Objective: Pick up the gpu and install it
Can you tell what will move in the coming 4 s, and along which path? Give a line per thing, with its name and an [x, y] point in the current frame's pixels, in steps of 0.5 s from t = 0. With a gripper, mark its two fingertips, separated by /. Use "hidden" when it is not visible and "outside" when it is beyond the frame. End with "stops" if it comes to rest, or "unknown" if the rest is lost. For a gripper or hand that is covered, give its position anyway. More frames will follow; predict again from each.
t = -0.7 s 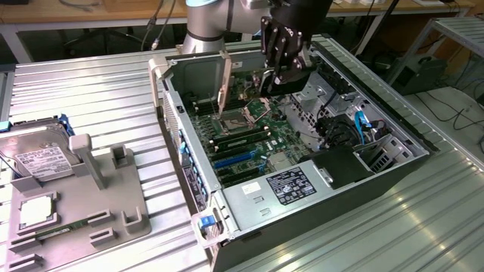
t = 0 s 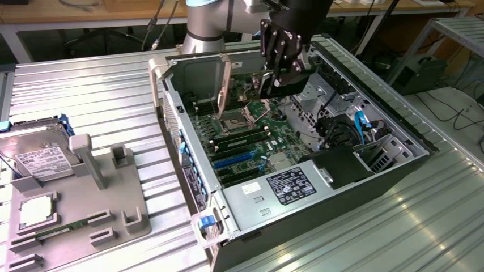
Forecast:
graphics card with metal bracket: [265, 82] [264, 84] [264, 85] [263, 87] [262, 89] [262, 90] [262, 92] stops
gripper: [268, 84]/[272, 92] [268, 86]/[272, 93] [268, 87]/[272, 94] [267, 88]/[272, 96] [266, 90]/[271, 97] [265, 91]/[270, 98] stops

